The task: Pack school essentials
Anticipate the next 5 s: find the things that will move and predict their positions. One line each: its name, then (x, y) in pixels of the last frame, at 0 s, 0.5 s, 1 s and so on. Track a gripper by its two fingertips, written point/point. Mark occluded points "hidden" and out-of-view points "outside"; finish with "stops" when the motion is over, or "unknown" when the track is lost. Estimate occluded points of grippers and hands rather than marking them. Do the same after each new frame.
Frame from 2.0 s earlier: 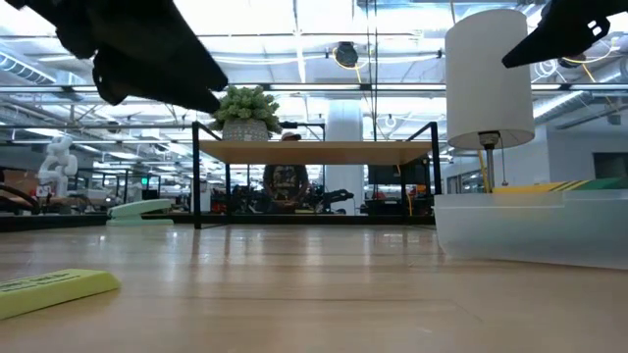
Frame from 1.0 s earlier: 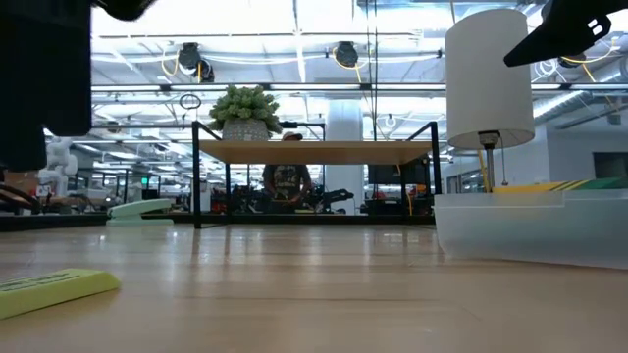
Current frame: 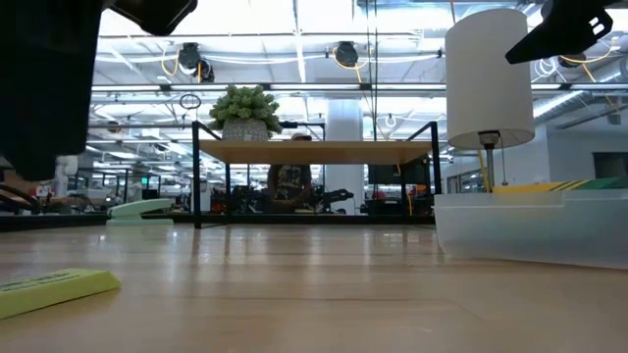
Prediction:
yellow eraser: (47, 293) (47, 293) (65, 286) (111, 267) (156, 249) (209, 227) (245, 244) (254, 261) (254, 261) (257, 261) (263, 261)
robot's left gripper: (40, 180)/(65, 157) (29, 222)/(137, 151) outside/(71, 285) (33, 300)/(51, 309) (89, 283)/(90, 286) (191, 217)/(197, 217) (267, 200)/(274, 197) (252, 199)/(286, 184) (224, 253)/(273, 254) (245, 265)/(268, 271) (257, 282)/(267, 288)
robot's right gripper: (552, 12)/(509, 58) (556, 12)/(509, 58) (556, 11)/(509, 57) (556, 11)/(509, 57) (556, 5)/(508, 54) outside/(507, 49) outside/(497, 37) outside/(487, 41) stops

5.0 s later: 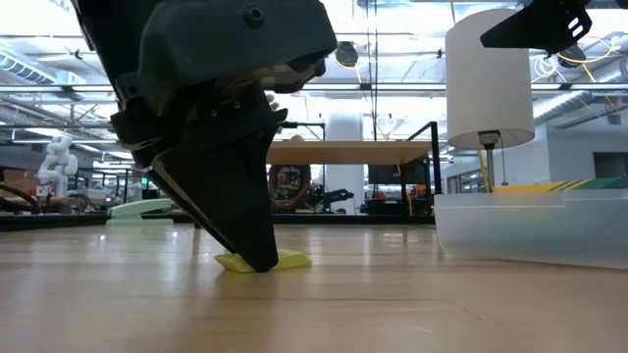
yellow eraser: (263, 261) (273, 256) (305, 112) hidden hidden hidden hidden hidden hidden hidden hidden
robot's left gripper: (257, 282)/(267, 288) (270, 253)/(280, 257) (305, 122)/(314, 115) outside outside outside outside outside outside outside outside
robot's right gripper: outside/(484, 41) outside/(484, 42) outside/(472, 37) outside outside outside outside outside outside outside outside

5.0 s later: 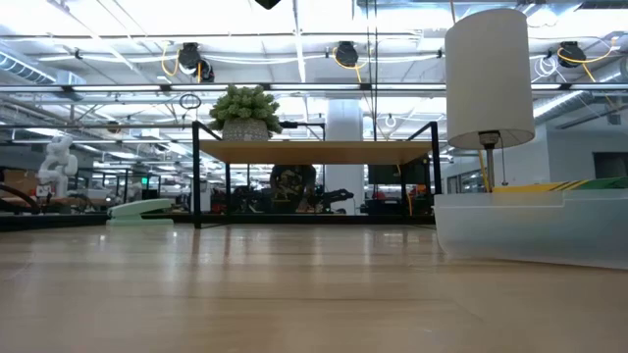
yellow eraser: hidden hidden (596, 65) (565, 129) (563, 168) (577, 169) (562, 169) hidden hidden hidden hidden
robot's right gripper: outside outside (606, 59)/(600, 60) (567, 163)/(560, 162) (595, 178)/(545, 166) outside/(571, 175) outside/(557, 177) outside/(599, 189) outside/(564, 182) outside/(624, 99) outside

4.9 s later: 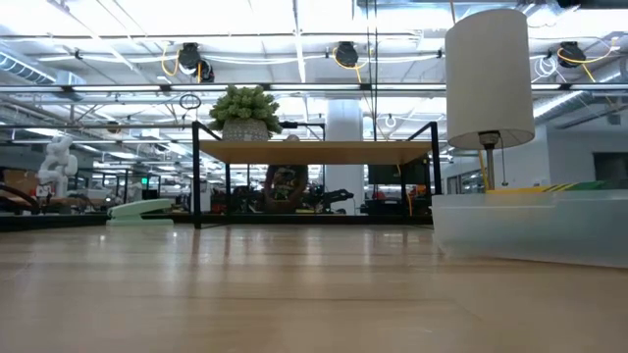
robot's left gripper: outside outside outside outside (192, 10)/(192, 9) (204, 36)/(203, 34) (202, 31)/(201, 30) (199, 27)/(199, 26) (199, 26)/(198, 24) (187, 22)/(187, 22) (168, 1)/(167, 1)
robot's right gripper: outside/(592, 5) outside (537, 0)/(536, 1) (539, 25)/(539, 25) (537, 53)/(537, 53) (526, 65)/(526, 65) (522, 77)/(522, 77) (515, 73)/(515, 73) (521, 58)/(521, 58) (521, 67)/(521, 67) (520, 84)/(520, 84)

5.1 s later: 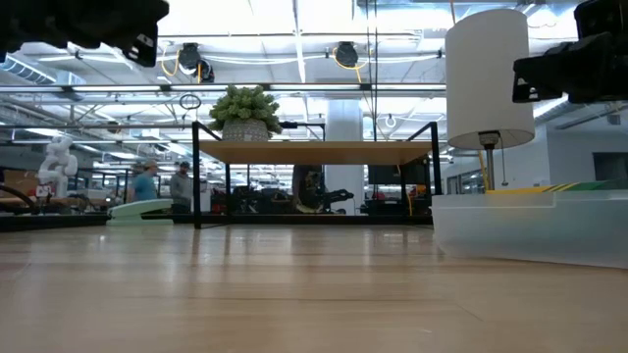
robot's left gripper: (167, 3)/(166, 3) (144, 41)/(144, 41) (134, 41)/(134, 41) (139, 68)/(139, 68) (141, 76)/(140, 76) (144, 80)/(143, 80) stops

